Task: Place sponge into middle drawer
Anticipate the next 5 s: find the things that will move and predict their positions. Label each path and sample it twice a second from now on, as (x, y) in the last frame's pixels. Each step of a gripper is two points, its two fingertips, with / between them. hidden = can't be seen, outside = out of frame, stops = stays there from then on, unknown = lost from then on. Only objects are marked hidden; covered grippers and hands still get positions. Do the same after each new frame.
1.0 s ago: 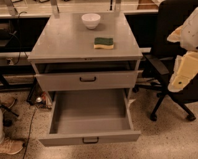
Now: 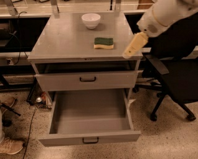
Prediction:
green and yellow sponge: (104, 43) (104, 43) (104, 43) (104, 43) (104, 43) (104, 43) (104, 42) (110, 39) (115, 35) (122, 41) (121, 50)
robot gripper: (126, 57)/(139, 25) (110, 48)/(126, 24) (102, 46)/(118, 25) (98, 48)/(113, 27) (94, 48)/(108, 30) (94, 47)/(105, 34) (95, 46)/(102, 37) (100, 42)/(106, 34) (105, 37)/(110, 32) (112, 43)/(116, 37) (110, 52)/(115, 46)

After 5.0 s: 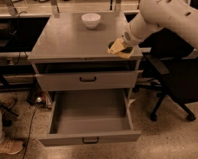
green and yellow sponge: (121, 50) (116, 69) (108, 84) (101, 95) (99, 100) (94, 102) (88, 104) (86, 106) (84, 109) (86, 112) (91, 117)
robot gripper: (110, 52)/(115, 46) (105, 71)/(109, 65) (98, 86)/(102, 80) (91, 96)/(96, 90) (89, 100)/(93, 95) (85, 101)/(89, 97) (81, 102)/(84, 99) (78, 104)/(82, 101) (77, 107)/(80, 104) (79, 109)/(82, 106) (81, 111)/(85, 107)

